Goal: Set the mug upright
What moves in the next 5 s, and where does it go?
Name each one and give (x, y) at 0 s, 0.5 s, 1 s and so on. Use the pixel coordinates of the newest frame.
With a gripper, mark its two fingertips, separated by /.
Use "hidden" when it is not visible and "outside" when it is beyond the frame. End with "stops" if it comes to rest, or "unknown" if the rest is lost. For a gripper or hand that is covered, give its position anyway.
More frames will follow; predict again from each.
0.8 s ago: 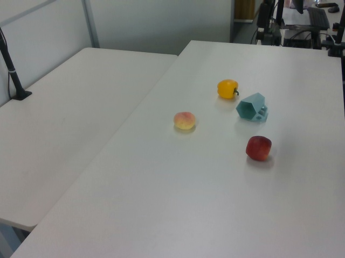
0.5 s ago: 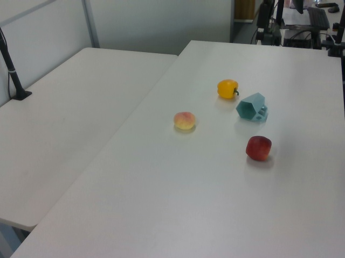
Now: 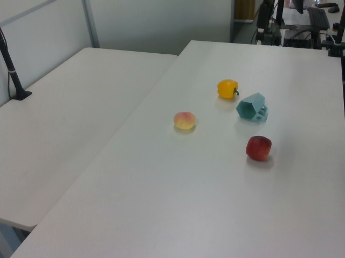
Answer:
teal hexagonal mug: (252, 107) (252, 107) (252, 107) (252, 107) (252, 107) (252, 107) (252, 107) (253, 107) (255, 103) (257, 99) (256, 92)
gripper: (263, 33)/(258, 40) (263, 33)/(258, 40) (263, 34)/(259, 42) (260, 41)/(252, 55) (250, 71)/(238, 90) (245, 90)/(235, 110) (252, 95)/(244, 115) (259, 90)/(253, 111) (259, 92)/(257, 100) (261, 95)/(260, 96) (259, 88)/(259, 89)

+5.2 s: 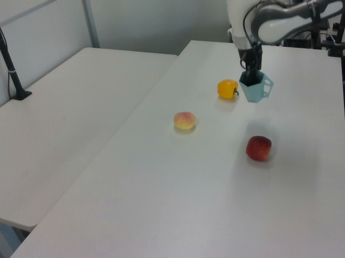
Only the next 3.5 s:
teal hexagonal mug: (255, 87) (250, 83) (248, 93) (248, 105) stops
gripper: (257, 84)/(256, 85) (248, 84)/(248, 85) (246, 96)/(246, 97) (246, 106)/(246, 107) (244, 95)/(243, 102) (247, 57)/(241, 63) (265, 32)/(255, 38) (256, 30)/(249, 36)

